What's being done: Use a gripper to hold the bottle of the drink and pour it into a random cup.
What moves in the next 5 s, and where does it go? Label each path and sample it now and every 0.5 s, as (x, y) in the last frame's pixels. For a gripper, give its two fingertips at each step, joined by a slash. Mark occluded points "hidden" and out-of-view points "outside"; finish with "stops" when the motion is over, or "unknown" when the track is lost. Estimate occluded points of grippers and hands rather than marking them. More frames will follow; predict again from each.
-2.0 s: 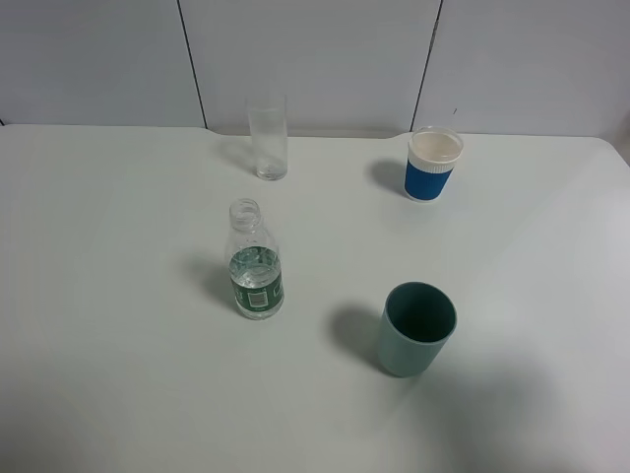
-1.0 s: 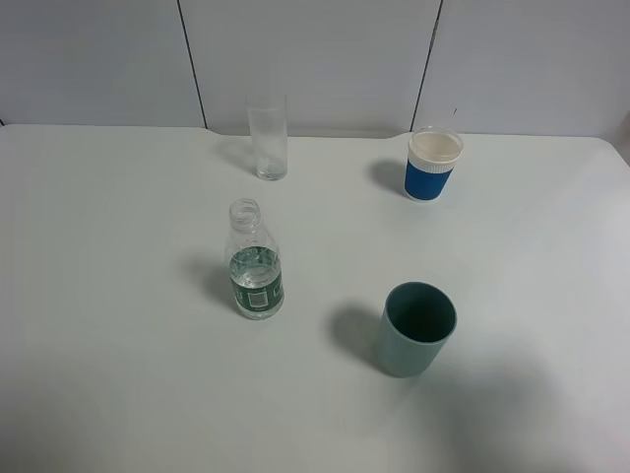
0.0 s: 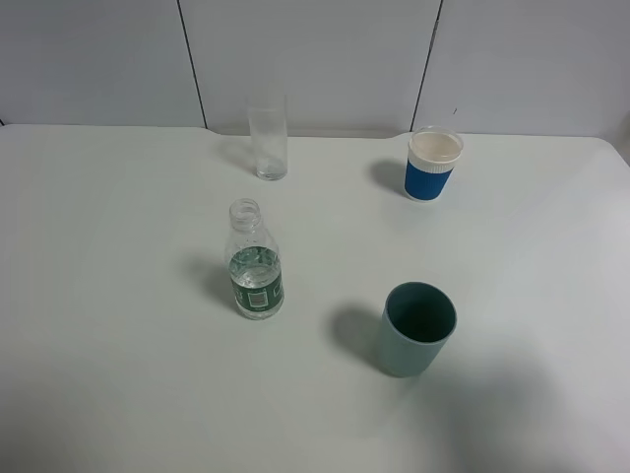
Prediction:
black two-finger gripper: outside outside outside outside outside (15, 274)/(4, 195) (67, 288)/(33, 205) (119, 290)/(90, 205) (165, 291)/(139, 206) (198, 290)/(165, 209) (228, 287)/(190, 210)

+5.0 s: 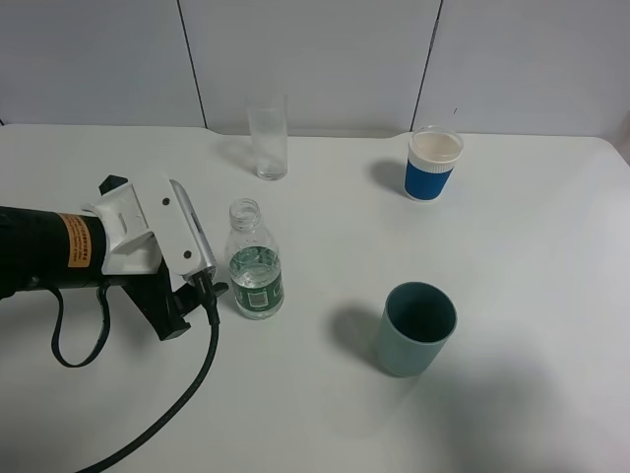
clear plastic bottle with green label: (254, 263) (254, 263) (254, 263) (255, 263) (256, 263) (257, 264) (262, 267) (265, 268) (252, 249) (232, 212) (215, 173)
black two-finger gripper: (228, 287)/(190, 210) (256, 307)/(219, 234) (281, 308)/(241, 238) (297, 294)/(249, 230) (299, 298)/(253, 234) (298, 306)/(256, 241) (296, 301)/(263, 251) (295, 293)/(267, 257) (282, 273)/(255, 238) (264, 231)/(235, 201) (248, 184)/(214, 161)

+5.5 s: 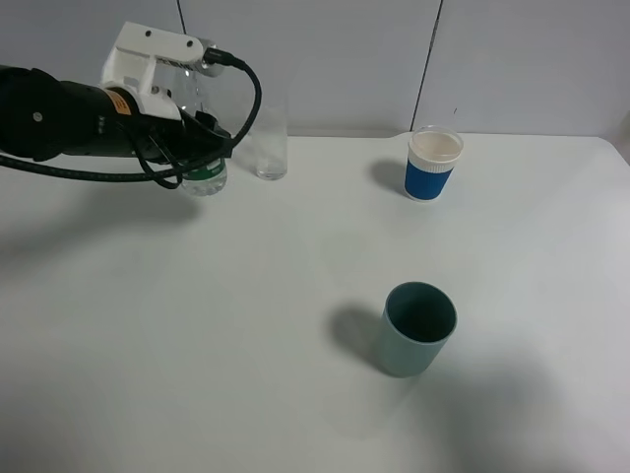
clear plastic bottle with green label: (199, 136) (186, 127) (193, 118) (185, 105) (178, 98) (175, 93) (180, 99) (184, 98) (177, 88) (184, 93) (188, 93)
black two-finger gripper: (232, 139)/(195, 122) (219, 136)/(184, 115) (222, 131)/(190, 107) (215, 111)/(181, 95) (211, 102)/(175, 88) (209, 98)/(174, 83) (209, 108)/(181, 87) (209, 111)/(186, 85) (198, 104)/(180, 75) (201, 110)/(189, 79) (204, 110)/(194, 78)

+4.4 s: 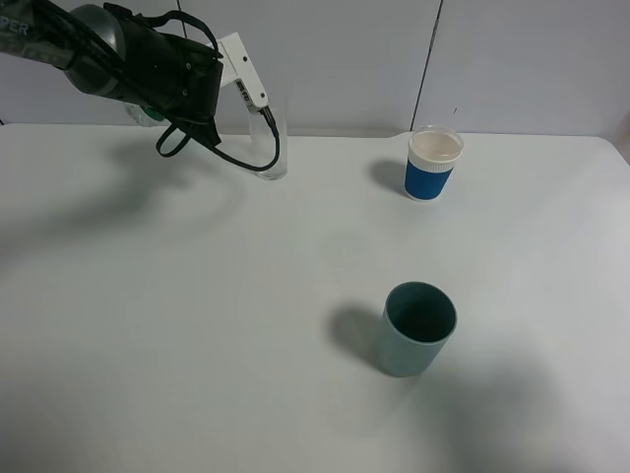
clear plastic bottle with green label: (183, 93) (187, 93) (196, 93) (197, 91) (189, 85) (187, 82) (189, 68) stops
black two-finger gripper: (201, 109)/(188, 79) (203, 110)/(193, 78) (209, 111)/(201, 78) (209, 110)/(203, 76) (200, 104)/(195, 70) (197, 101)/(193, 67) (197, 87)/(196, 53) stops

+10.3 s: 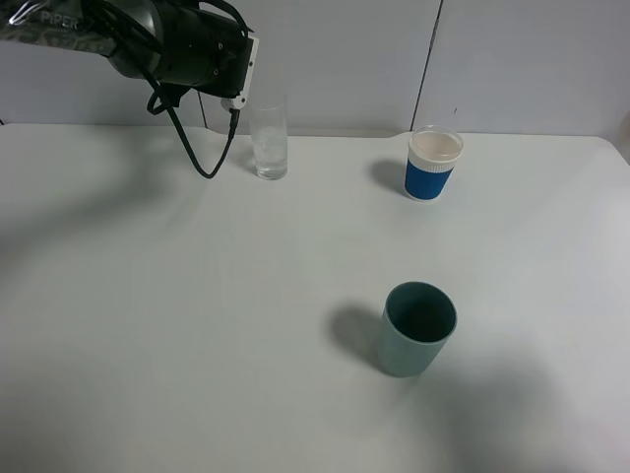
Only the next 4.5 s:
clear plastic bottle with green label: (190, 64) (191, 63) (191, 62) (191, 62) (192, 61) (192, 61) (193, 62) (199, 58) (209, 38) (205, 2)
black two-finger gripper: (189, 81)/(201, 50) (188, 80)/(202, 49) (187, 78)/(203, 49) (187, 78)/(203, 49) (186, 77)/(204, 49) (186, 76)/(204, 48) (194, 79)/(203, 48) (212, 75)/(205, 43) (232, 55)/(213, 26) (236, 16)/(207, 0)

